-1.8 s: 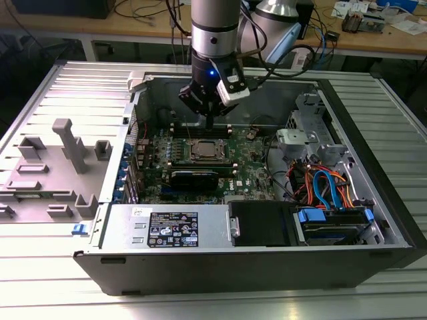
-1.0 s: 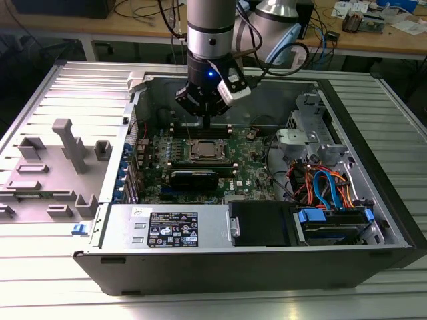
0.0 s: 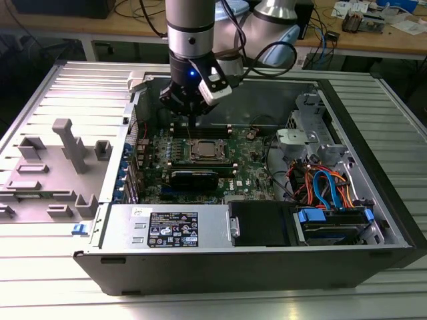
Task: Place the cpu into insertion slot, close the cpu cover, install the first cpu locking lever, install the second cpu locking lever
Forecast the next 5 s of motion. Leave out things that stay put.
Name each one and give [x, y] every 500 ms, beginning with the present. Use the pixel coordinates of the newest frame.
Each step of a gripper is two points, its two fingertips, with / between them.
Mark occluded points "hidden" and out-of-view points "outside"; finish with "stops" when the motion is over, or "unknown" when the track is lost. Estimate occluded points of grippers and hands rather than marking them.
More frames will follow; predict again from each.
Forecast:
gripper: [192, 127]/[192, 128] [187, 127]/[187, 127] [185, 127]/[185, 127] [184, 127]/[184, 127] [180, 127]/[180, 127] [180, 125]/[180, 125] [180, 123]/[180, 123] [181, 122]/[180, 122] [183, 122]/[183, 122] [188, 123]/[188, 123] [194, 124]/[193, 124]

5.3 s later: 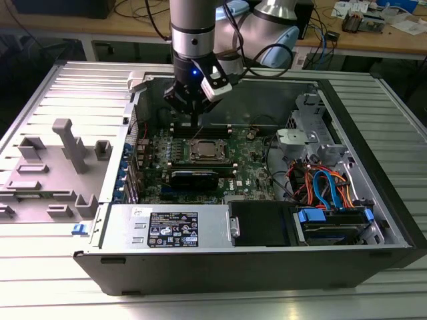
gripper: [194, 126]/[194, 126] [195, 127]/[194, 127] [195, 128]/[195, 128] [195, 128]/[195, 128] [195, 128]/[195, 128] [196, 128]/[196, 128] [199, 130]/[199, 130] [204, 132]/[204, 132] [204, 133]/[204, 133] [198, 133]/[198, 133] [198, 131]/[197, 131]

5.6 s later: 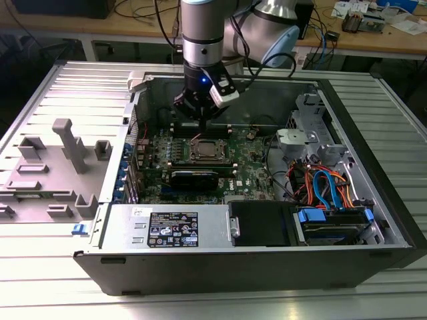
gripper: [203, 131]/[203, 131] [206, 131]/[206, 131] [208, 131]/[207, 131] [209, 132]/[209, 132] [211, 133]/[210, 133] [212, 135]/[211, 135] stops

